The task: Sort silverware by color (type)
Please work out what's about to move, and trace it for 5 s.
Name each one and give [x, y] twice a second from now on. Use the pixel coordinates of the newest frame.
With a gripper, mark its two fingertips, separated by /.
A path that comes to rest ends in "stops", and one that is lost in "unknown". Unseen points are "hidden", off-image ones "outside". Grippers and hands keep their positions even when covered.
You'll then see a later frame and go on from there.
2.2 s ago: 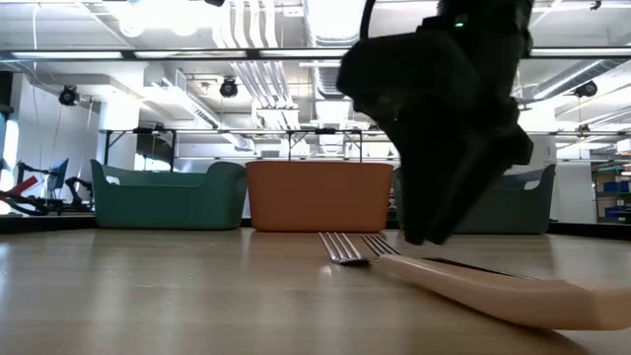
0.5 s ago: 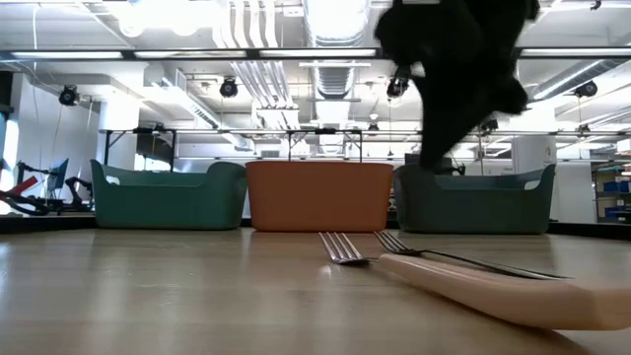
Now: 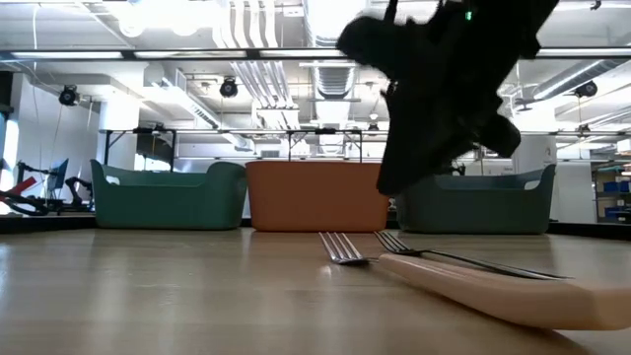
all-metal silver fork: [461, 259] [461, 259] [461, 259] [463, 259] [464, 258] [463, 235] [434, 170] [401, 106] [392, 66] [387, 42] [400, 47]
robot's right gripper: [384, 184]/[386, 185] [374, 193]/[405, 203] [398, 240]/[430, 242] [411, 266]/[437, 263] [421, 272]/[422, 272] [409, 217]/[409, 217] [394, 172]/[394, 173] [364, 92]/[364, 92] [367, 51]/[367, 51] [358, 13]/[358, 14] [380, 11]/[380, 11]

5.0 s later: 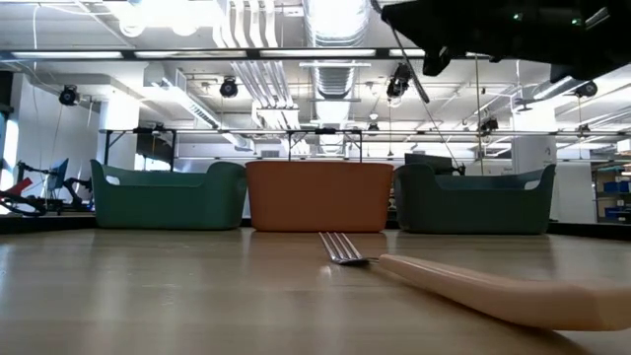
all-metal silver fork: [400, 47] [383, 55] [366, 63] [362, 75] [361, 88] [360, 100] [361, 104] [321, 131] hidden hidden hidden
robot's left gripper: outside outside outside outside outside [277, 16]/[277, 16] [271, 45]/[271, 45] [257, 48]/[257, 48] [229, 37]/[229, 37] stops
robot's right gripper: [380, 11]/[380, 11] [354, 54]/[354, 54] [349, 47]/[349, 47] [343, 49]/[343, 49] [347, 67]/[348, 68] [346, 97]/[346, 97] [348, 105]/[348, 105] [316, 125]/[316, 125] [300, 150]/[300, 150] [306, 184]/[306, 184] [310, 191]/[310, 191]

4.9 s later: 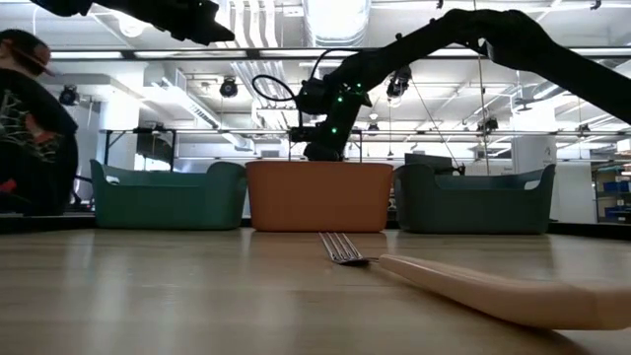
robot's right gripper: [313, 193]/[313, 193] [305, 191]/[305, 191] [299, 196]/[299, 196] [301, 197]/[301, 197] [307, 205]/[307, 205] [307, 209]/[307, 209] [305, 215]/[305, 215] [305, 219]/[305, 219] [302, 217]/[303, 217] [296, 202]/[299, 201] [295, 133]/[299, 135]

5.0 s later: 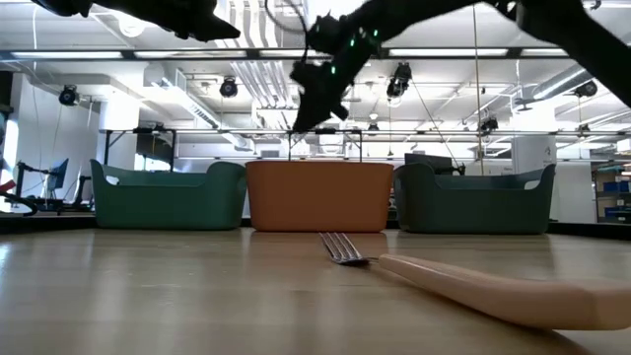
fork with peach handle: [473, 287] [473, 287] [473, 287] [473, 287] [473, 287] [473, 287] [473, 287] [473, 287] [473, 287] [465, 283] [422, 257]
robot's left gripper: [237, 34]/[237, 34] [238, 35]/[238, 35] [234, 27]/[234, 27] [199, 18]/[199, 18] [190, 19]/[190, 19] [190, 22]/[190, 22] [190, 23]/[190, 23] [190, 24]/[190, 24] [189, 25]/[189, 25] [189, 25]/[189, 25] [191, 30]/[191, 30]
robot's right gripper: [295, 133]/[299, 135] [277, 59]/[281, 65] [267, 39]/[273, 47] [303, 57]/[314, 68] [327, 79]/[357, 101] [358, 173]/[387, 181] [326, 168]/[368, 176] [336, 203]/[386, 207] [365, 253]/[411, 251] [372, 275]/[383, 274] [346, 234]/[351, 234]

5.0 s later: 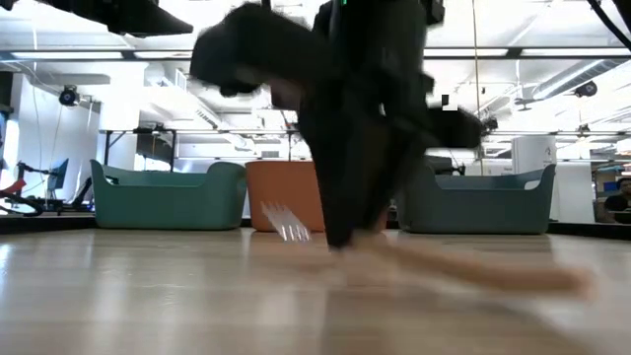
fork with peach handle: [422, 257] [349, 66] [331, 78] [313, 90] [310, 89] [312, 89] [313, 90] [314, 91] [312, 92] [306, 95] [258, 97]
robot's left gripper: [191, 30]/[191, 30] outside outside outside [251, 28]/[253, 26] [272, 39]/[283, 34] [278, 42]/[292, 37] [285, 40]/[288, 39] [286, 42]/[286, 42] [285, 46]/[285, 46] [256, 45]/[256, 45]
robot's right gripper: [346, 234]/[351, 234] [319, 60]/[322, 61] [312, 57]/[313, 58] [304, 81]/[305, 81] [302, 85]/[304, 84] [302, 79]/[303, 78] [302, 81]/[304, 80] [303, 81]/[304, 81] [300, 84]/[306, 81] [300, 86]/[307, 83] [304, 78]/[311, 75]

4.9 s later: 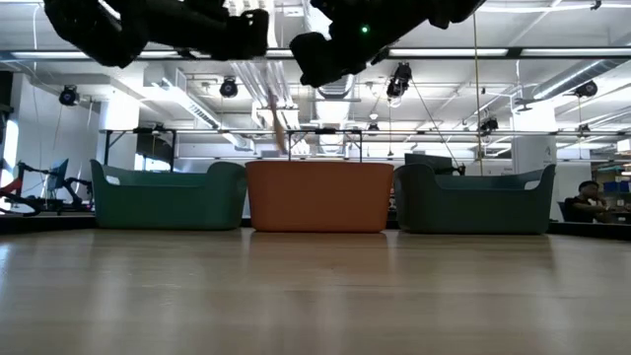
fork with peach handle: [271, 98] [207, 97] [199, 146] hidden hidden hidden hidden hidden hidden hidden hidden
robot's left gripper: [266, 47]/[266, 47] [216, 52]/[216, 52] [199, 103]/[199, 103] [205, 123]/[205, 123] [192, 126]/[192, 126] [209, 117]/[209, 117] [239, 74]/[239, 74] [219, 75]/[219, 75] [184, 52]/[184, 52] [170, 64]/[170, 64] [163, 51]/[163, 51]
robot's right gripper: [302, 82]/[309, 80] [307, 67]/[314, 65] [308, 73]/[315, 71] [311, 80]/[318, 78] [315, 88]/[321, 86] [315, 90]/[322, 88] [314, 105]/[319, 104] [342, 104]/[345, 105] [403, 87]/[404, 88] [448, 72]/[449, 74] [479, 79]/[480, 82]

